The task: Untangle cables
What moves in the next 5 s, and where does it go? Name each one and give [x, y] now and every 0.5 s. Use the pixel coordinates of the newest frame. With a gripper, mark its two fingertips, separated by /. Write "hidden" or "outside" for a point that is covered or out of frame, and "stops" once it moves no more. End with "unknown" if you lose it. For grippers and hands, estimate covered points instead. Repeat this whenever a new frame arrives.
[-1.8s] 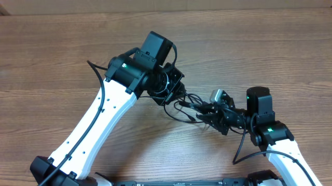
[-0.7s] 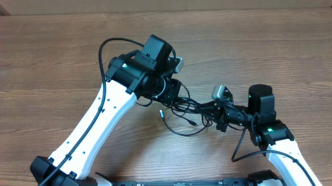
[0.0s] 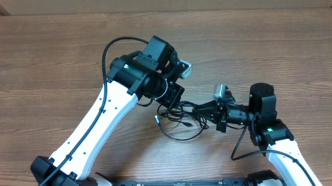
robot's left gripper: [179, 100]/[179, 100] [175, 94]/[176, 94] [170, 94]/[170, 94] [170, 93]/[170, 93] [166, 96]/[166, 96] [169, 96]/[170, 96] [171, 92]/[172, 93] [172, 91]/[173, 91] [167, 84]/[176, 92] [171, 87]/[171, 88] [173, 86]/[180, 94]
robot's right gripper: [194, 109]/[194, 109] [196, 104]/[196, 104] [194, 103]/[194, 103] [193, 106]/[193, 106] [194, 101]/[194, 101] [195, 98]/[195, 98] [193, 101]/[193, 101] [193, 102]/[193, 102] stops

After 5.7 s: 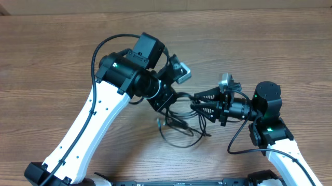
tangled black cables: [184, 119] [185, 117] [186, 114] [185, 114] [184, 114] [180, 112] [176, 110] [176, 112] [181, 117] [181, 117] [181, 113]
robot's left gripper: [173, 102]/[173, 102] [174, 100]/[174, 100] [177, 97]/[177, 97] [176, 98]/[176, 98] [175, 96]/[175, 96] [150, 81]/[150, 81] [165, 95]/[165, 96] [178, 101]/[178, 101] [179, 100]/[179, 100] [180, 98]/[180, 98] [177, 90]/[177, 90]
robot's right gripper: [192, 105]/[195, 95] [193, 100]/[197, 90] [194, 97]/[196, 93] [194, 95]/[195, 93] [195, 94]/[195, 94] [195, 94]/[195, 94] [191, 105]/[198, 84] [193, 100]/[196, 88] [194, 96]/[194, 96] stops

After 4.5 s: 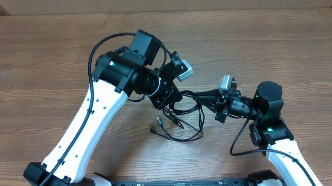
tangled black cables: [181, 117] [181, 113] [182, 113] [183, 113] [185, 114] [186, 114] [191, 115] [193, 119] [191, 123] [189, 126] [190, 126]
robot's left gripper: [180, 98]/[180, 98] [177, 90]/[177, 90] [171, 86]/[177, 91] [170, 86]/[177, 92] [172, 86]/[178, 91] [171, 86]/[178, 92] [172, 86]/[179, 92] [177, 90]/[185, 97] [181, 90]/[191, 101] [179, 99]/[190, 107] [184, 111]/[190, 116]

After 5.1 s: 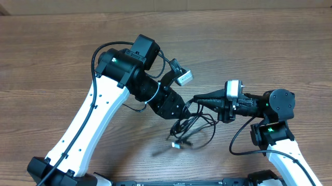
tangled black cables: [190, 126] [190, 122] [189, 119] [190, 117] [188, 116] [188, 115] [190, 119] [191, 119] [192, 116] stops
robot's left gripper: [183, 111]/[189, 116] [177, 115]/[185, 121] [177, 116]/[183, 121] [181, 115]/[181, 115] [166, 104]/[166, 104] [152, 99]/[156, 100] [161, 101]/[180, 110] [165, 101]/[185, 111] [169, 99]/[188, 109] [170, 100]/[187, 109] [180, 105]/[191, 111]
robot's right gripper: [194, 97]/[194, 97] [195, 94]/[195, 94] [195, 94]/[195, 94] [195, 93]/[195, 93] [195, 93]/[195, 93] [194, 94]/[194, 94] [195, 93]/[195, 93] [195, 92]/[195, 92] [197, 91]/[197, 91] [199, 87]/[199, 87] [200, 85]/[200, 85]

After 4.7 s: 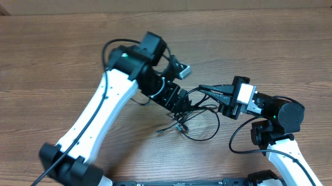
tangled black cables: [193, 115] [193, 115] [184, 109] [173, 104] [165, 104] [162, 105] [156, 104] stops
robot's left gripper: [176, 103]/[190, 110] [185, 108]/[186, 108] [179, 105]/[180, 105] [150, 93]/[150, 93] [152, 89]/[153, 89] [146, 92]/[162, 93] [121, 92]/[147, 92] [123, 98]/[148, 97] [132, 96]/[151, 94] [129, 92]/[153, 90] [132, 97]/[154, 96]
robot's right gripper: [200, 86]/[200, 86] [200, 85]/[200, 85] [198, 84]/[198, 84] [208, 79]/[209, 77] [207, 88]/[215, 75] [205, 96]/[214, 81] [204, 98]/[213, 83] [204, 98]/[213, 84] stops

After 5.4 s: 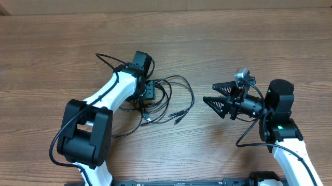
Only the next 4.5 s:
tangled black cables: [155, 102] [155, 102] [156, 102] [156, 103] [164, 92] [176, 83] [189, 82] [183, 76] [181, 76] [181, 75]
robot's left gripper: [136, 97]/[151, 96] [139, 96]/[148, 96] [140, 97]/[148, 97] [144, 97]/[144, 97] [150, 76]/[150, 76] [173, 64]/[174, 64] [194, 41]/[194, 41] [141, 55]/[152, 29] [127, 58]/[149, 44] [146, 65]/[171, 60]

